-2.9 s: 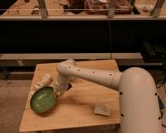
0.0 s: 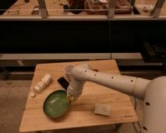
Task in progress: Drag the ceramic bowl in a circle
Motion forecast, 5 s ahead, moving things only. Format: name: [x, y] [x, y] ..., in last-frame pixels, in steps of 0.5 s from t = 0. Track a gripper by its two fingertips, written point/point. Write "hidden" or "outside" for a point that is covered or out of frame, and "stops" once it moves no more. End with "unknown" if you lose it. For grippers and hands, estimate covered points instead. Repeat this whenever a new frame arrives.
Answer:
green ceramic bowl: [56, 104] [54, 113] [47, 118] [43, 114] [39, 109] [40, 108] [41, 108] [43, 107] [44, 107] [46, 107] [47, 106]
robot's right gripper: [70, 103]/[68, 102] [68, 109]/[67, 109] [62, 113]/[61, 113] [53, 115]/[52, 115] [52, 105]/[51, 105] [56, 99]/[55, 98] [60, 96]/[59, 96] [64, 96]/[63, 95] [68, 95]/[67, 94] [74, 95]/[73, 94] [79, 97]/[77, 97]

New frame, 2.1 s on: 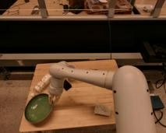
green ceramic bowl: [39, 108] [40, 108] [42, 108] [43, 107] [45, 107] [46, 107] [48, 106] [49, 106] [50, 106] [52, 105] [53, 105]
robot's right gripper: [52, 104]/[51, 104] [57, 97]/[56, 97] [61, 96]/[60, 96] [65, 96]/[64, 95] [69, 95]/[68, 94] [76, 95]/[75, 94] [79, 97]/[78, 97] [76, 101]/[75, 100] [79, 102]/[78, 102] [73, 105]/[72, 104] [67, 104]/[66, 104]

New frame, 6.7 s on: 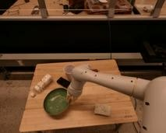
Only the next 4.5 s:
green ceramic bowl: [57, 102] [57, 101] [57, 101] [57, 100] [57, 100] [57, 99] [57, 99] [59, 99] [58, 101] [54, 103]
robot's right gripper: [69, 102]/[68, 102] [67, 104]/[66, 104] [62, 111]/[61, 111] [56, 108]/[54, 108] [53, 101]/[52, 101] [66, 97]/[64, 96] [67, 97]/[66, 97] [73, 99]/[71, 98] [71, 101]/[70, 101] [67, 104]/[66, 103]

